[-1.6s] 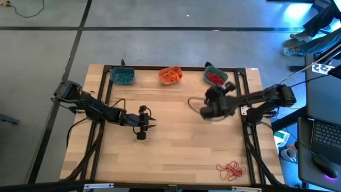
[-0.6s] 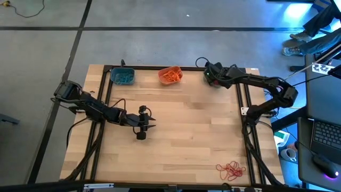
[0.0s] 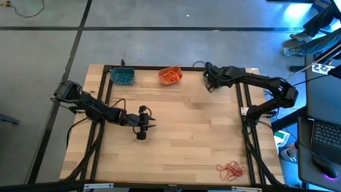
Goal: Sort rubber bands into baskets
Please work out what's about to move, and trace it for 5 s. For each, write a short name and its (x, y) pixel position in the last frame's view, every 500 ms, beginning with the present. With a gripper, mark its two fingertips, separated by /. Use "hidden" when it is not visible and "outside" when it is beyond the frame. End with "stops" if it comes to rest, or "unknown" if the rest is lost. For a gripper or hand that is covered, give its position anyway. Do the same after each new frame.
red rubber band: (236, 171) (236, 171) (236, 171) (236, 171) (231, 167) (226, 163) (222, 159) hidden hidden hidden hidden
red rubber band: (233, 167) hidden hidden hidden hidden hidden (222, 162) stops
red rubber band: (232, 170) hidden hidden hidden hidden hidden (221, 163) stops
robot's right gripper: (216, 81)/(221, 77) (219, 119)/(222, 114) (223, 151)/(226, 146) (218, 167)/(218, 160) (218, 163)/(218, 163) (214, 158)/(214, 158) (208, 134)/(208, 134) (211, 107)/(211, 107) (217, 81)/(217, 81) (225, 68)/(225, 68) (218, 76)/(221, 74)

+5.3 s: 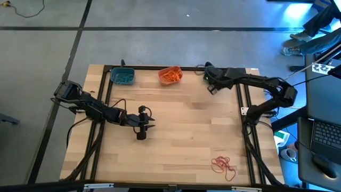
red rubber band: (222, 162) (222, 162) (222, 162) (222, 162) (222, 162) (220, 157) (215, 146) (210, 132) (207, 116) (208, 97) (212, 88)
red rubber band: (221, 163) (221, 163) (221, 163) (221, 163) (221, 163) (220, 160) (217, 150) (210, 136) (208, 130) stops
robot's right gripper: (219, 83)/(223, 80) (214, 112)/(217, 108) (219, 146)/(221, 141) (226, 162)/(226, 156) (226, 158)/(226, 156) (222, 154)/(222, 154) (215, 133)/(215, 133) (210, 117)/(211, 117) (210, 108)/(210, 108) (215, 95)/(215, 95) (220, 83)/(220, 83)

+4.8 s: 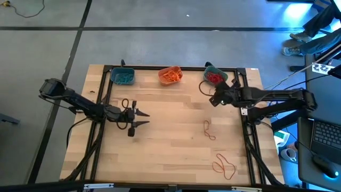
red rubber band: (212, 91) (213, 84) (214, 79) stops
robot's right gripper: (217, 88)/(217, 88) (219, 76)/(219, 76) (222, 71)/(223, 71) (226, 69)/(226, 69) (221, 75)/(222, 74) (209, 92)/(213, 88) (208, 122)/(212, 118) (202, 135)/(206, 131) (205, 130)/(206, 129) (204, 129)/(204, 128) (202, 113)/(202, 112)

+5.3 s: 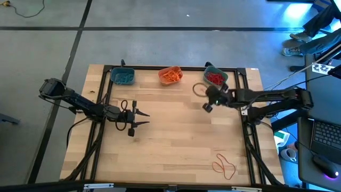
red rubber band: (205, 92) (208, 82) (208, 79) hidden (214, 78) stops
long red rubber band: (226, 166) (226, 166) (226, 166) (226, 166) (226, 166) (226, 166) (226, 166) (224, 165) (223, 162) (218, 148) (215, 139)
robot's right gripper: (206, 95)/(206, 95) (213, 80)/(213, 80) (214, 79)/(214, 79) (215, 77)/(216, 76) (212, 95)/(216, 91) (217, 128)/(221, 124) (219, 157)/(222, 152) (222, 156)/(223, 154) (218, 143)/(218, 143) (212, 128)/(212, 128) (213, 121)/(213, 121)

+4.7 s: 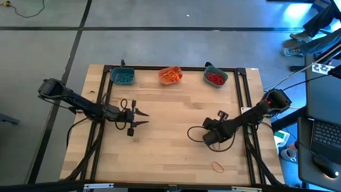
long red rubber band: (216, 143) (215, 136) (214, 132) hidden hidden hidden (218, 81) stops
robot's right gripper: (212, 125)/(212, 125) (213, 119)/(213, 119) (211, 111)/(211, 111) (216, 92)/(216, 92) (221, 77)/(221, 77) (222, 68)/(222, 68) (219, 69)/(219, 69) (216, 75)/(218, 74) (212, 93)/(216, 88) (210, 121)/(214, 115) (214, 158)/(217, 154)

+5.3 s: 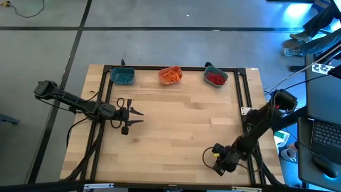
orange rubber band: hidden hidden hidden (213, 164) hidden hidden hidden hidden hidden hidden (170, 77)
robot's right gripper: (216, 168)/(218, 165) (217, 162)/(217, 162) (213, 153)/(213, 153) (202, 140)/(202, 140) (206, 164)/(208, 159) (208, 161)/(209, 157) (204, 164)/(204, 163) (196, 151)/(196, 151) (185, 113)/(185, 113) (175, 74)/(175, 74) (173, 69)/(174, 68)

